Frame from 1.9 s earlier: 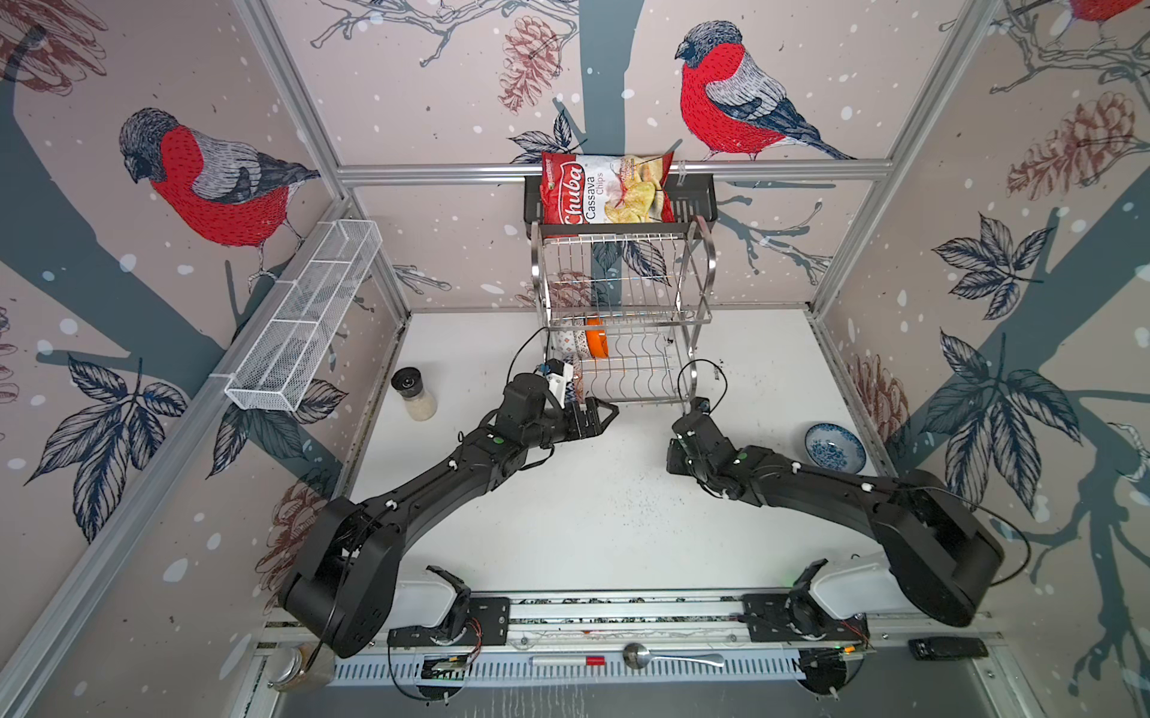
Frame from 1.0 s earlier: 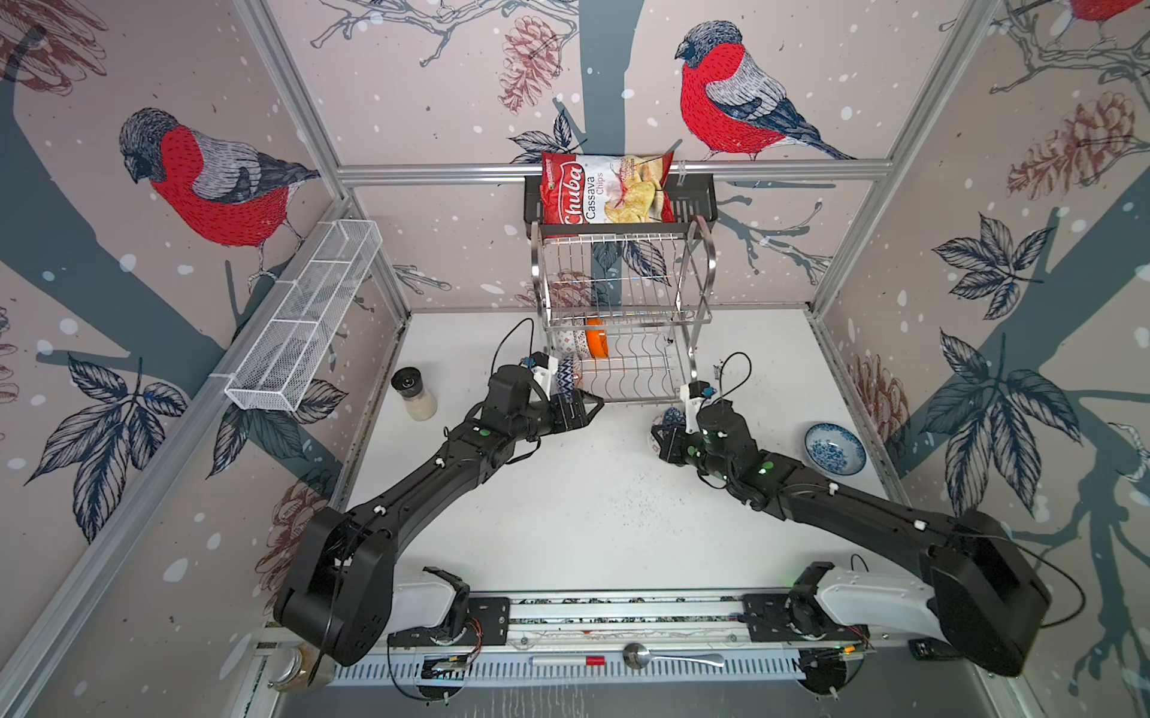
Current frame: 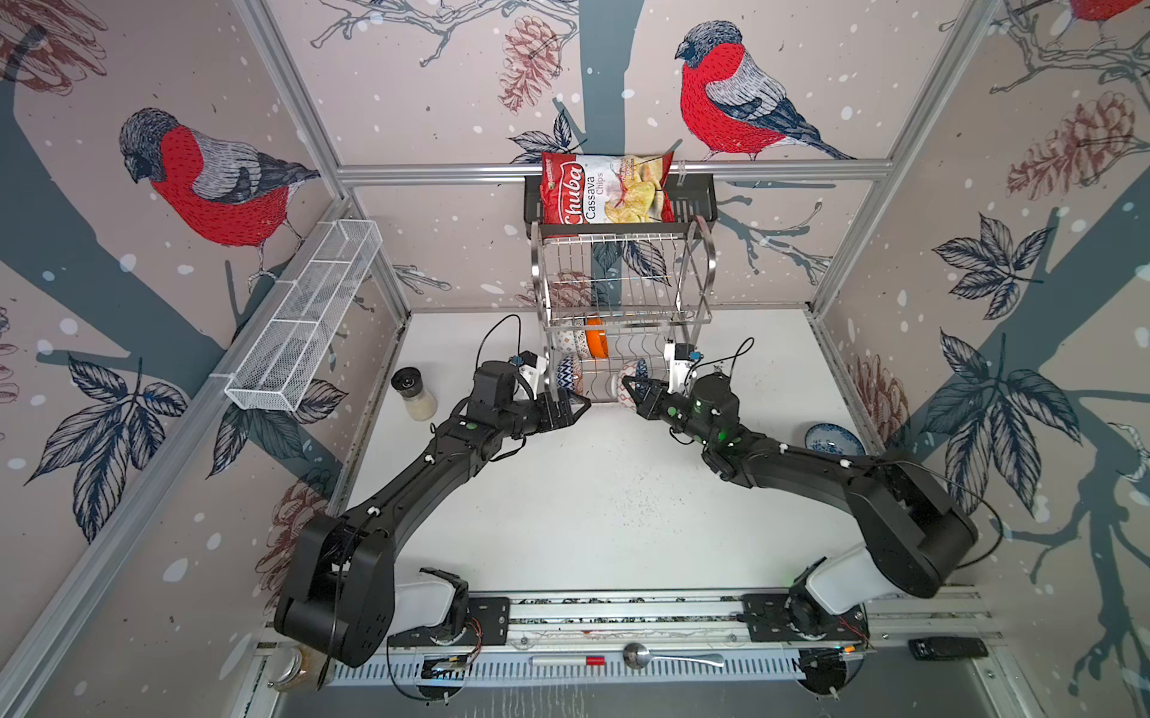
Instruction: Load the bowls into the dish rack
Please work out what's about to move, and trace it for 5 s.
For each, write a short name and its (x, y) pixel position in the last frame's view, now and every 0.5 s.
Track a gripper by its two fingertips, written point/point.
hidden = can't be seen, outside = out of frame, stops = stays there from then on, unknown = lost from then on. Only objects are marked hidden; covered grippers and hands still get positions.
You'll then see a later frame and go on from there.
red and white patterned bowl: (631, 386) (607, 379) (596, 377) (590, 376) stops
robot's right gripper: (623, 379)/(625, 379) (604, 368)/(605, 368) (594, 363)/(595, 364) (589, 363)/(590, 364) stops

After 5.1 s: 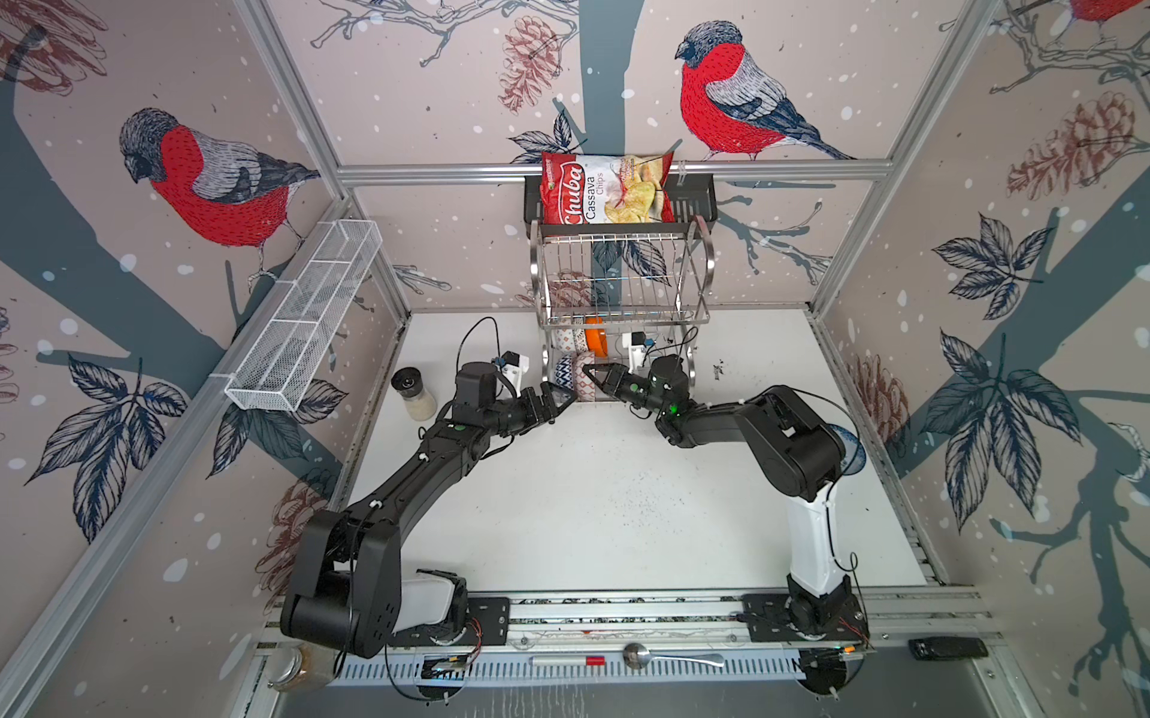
robot's left gripper: (551, 409)/(576, 395) (551, 409)/(576, 395) (551, 409)/(575, 395) (551, 409)/(575, 394) (551, 408)/(574, 394) (568, 408)/(593, 400) (606, 413)/(635, 416) (617, 422)/(647, 425) (624, 424)/(654, 426) stops
robot's right gripper: (584, 368)/(586, 369) (583, 370)/(586, 372) (584, 369)/(588, 372) (593, 380)/(600, 383) (612, 388)/(631, 390) (639, 397)/(673, 401) (699, 400)/(738, 413) (777, 405)/(815, 435) (797, 414)/(831, 448) (794, 419)/(823, 449) (801, 428)/(814, 442)

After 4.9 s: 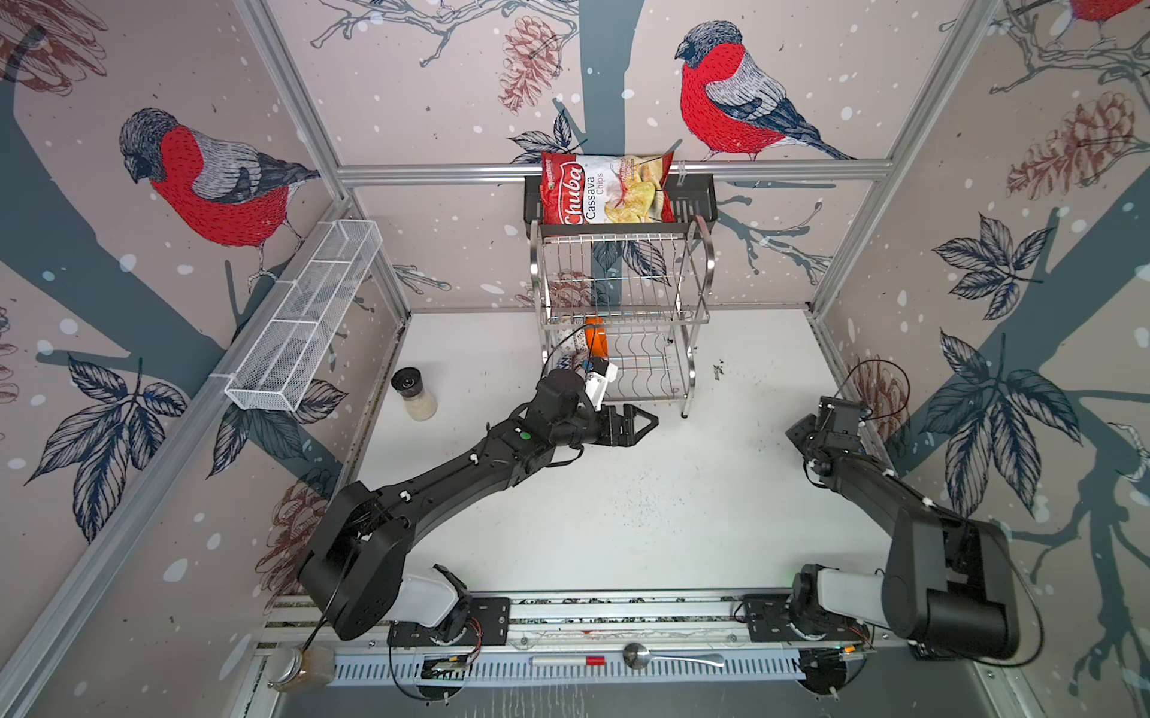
robot's left gripper: (626, 420)/(657, 421) (623, 419)/(654, 421) (622, 422)/(654, 423) (620, 420)/(652, 421) (618, 424)/(650, 425) (613, 426)/(642, 425) (609, 424)/(638, 423) (584, 415)/(613, 411) (542, 423)/(574, 416) (512, 427)/(546, 416) (504, 423)/(538, 412)
robot's right gripper: (799, 426)/(815, 443) (802, 433)/(810, 441) (801, 430)/(802, 431) (778, 416)/(779, 417) (780, 413)/(796, 424) (787, 427)/(806, 438) (795, 434)/(798, 435) (774, 426)/(777, 428) (698, 427)/(701, 428) (628, 444)/(631, 444) (597, 461)/(606, 458)

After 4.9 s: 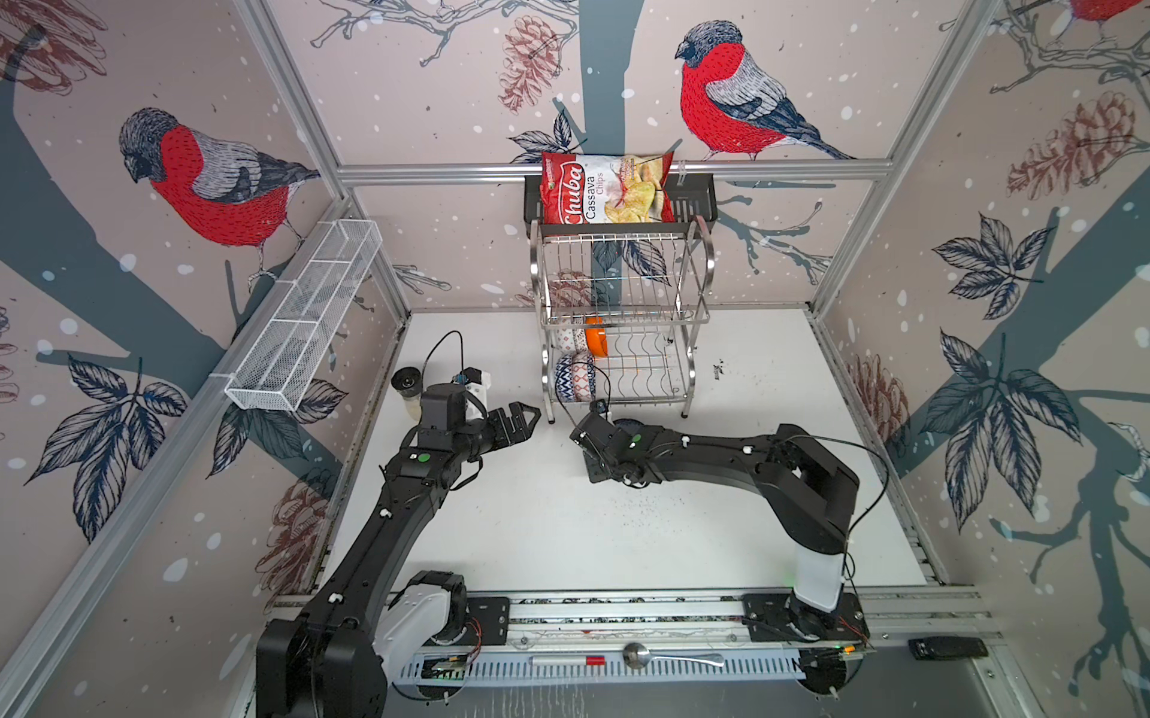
blue floral bowl: (624, 442) (622, 441) (621, 440) (620, 440) (620, 440) (631, 430) (632, 415) (623, 400) (614, 385) (609, 378) (604, 377)
robot's left gripper: (505, 424)/(539, 412) (503, 426)/(537, 414) (499, 426)/(533, 412) (498, 425)/(533, 412) (498, 424)/(532, 411) (511, 427)/(542, 416) (534, 432)/(560, 428) stops
robot's right gripper: (597, 459)/(606, 457) (585, 454)/(606, 447) (579, 451)/(621, 437) (583, 457)/(610, 446) (597, 454)/(603, 452) (597, 442)/(600, 441) (631, 399)/(634, 398) (626, 376)/(627, 377) (615, 366)/(616, 367) (610, 363)/(610, 364) (605, 361)/(606, 362)

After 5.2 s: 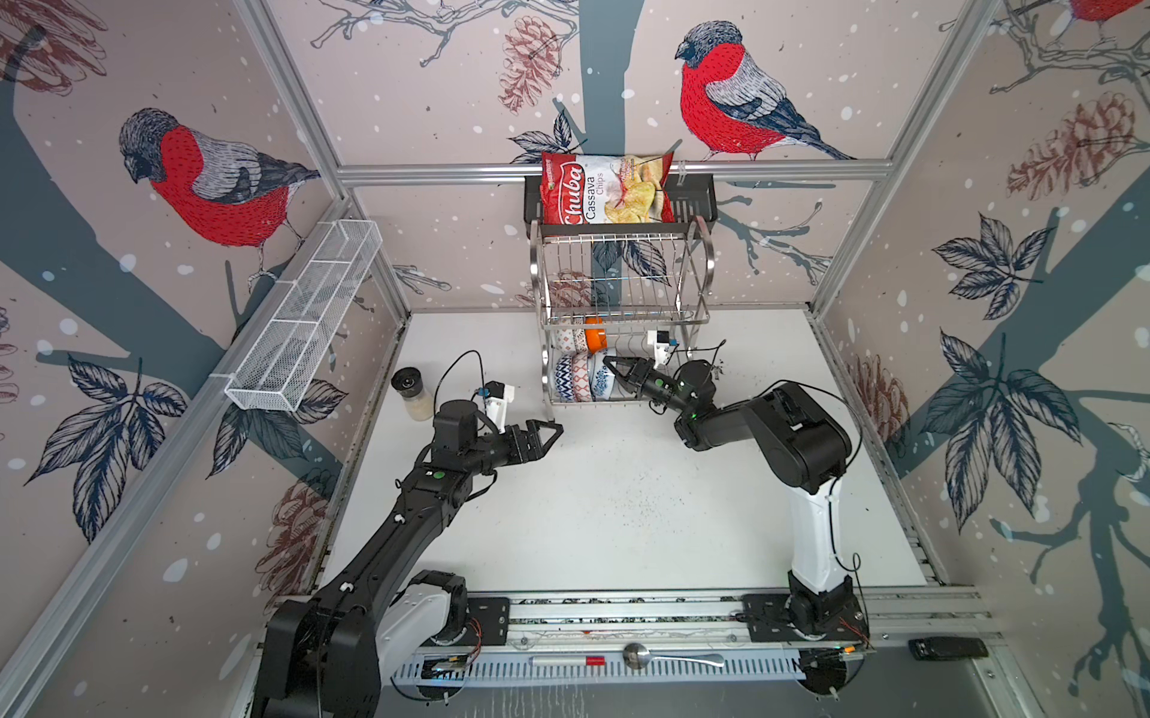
robot's left gripper: (534, 434)/(561, 429) (533, 434)/(560, 428) (531, 434)/(558, 427) (529, 434)/(556, 426) (528, 434)/(555, 426) (528, 434)/(555, 426) (528, 433)/(554, 425) (516, 428)/(547, 420) (469, 425)/(506, 411) (419, 434)/(462, 413) (431, 416)/(476, 405)
robot's right gripper: (604, 360)/(604, 361) (604, 362)/(604, 363) (606, 363)/(606, 364) (602, 363)/(604, 365) (598, 363)/(601, 366) (598, 357)/(603, 362) (605, 359)/(612, 365) (620, 360)/(642, 366) (674, 385)/(707, 391) (761, 394)/(803, 416) (787, 400)/(831, 423)

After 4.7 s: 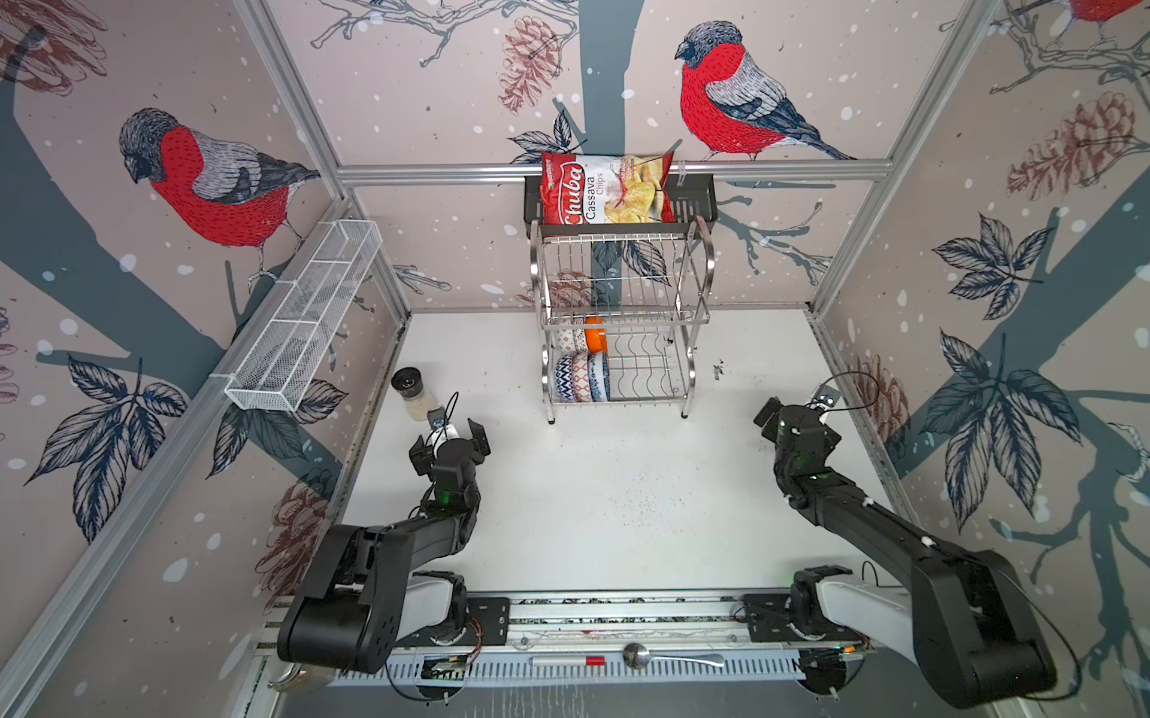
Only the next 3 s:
robot's left gripper: (423, 436)/(468, 421) (431, 415)/(476, 404) stops

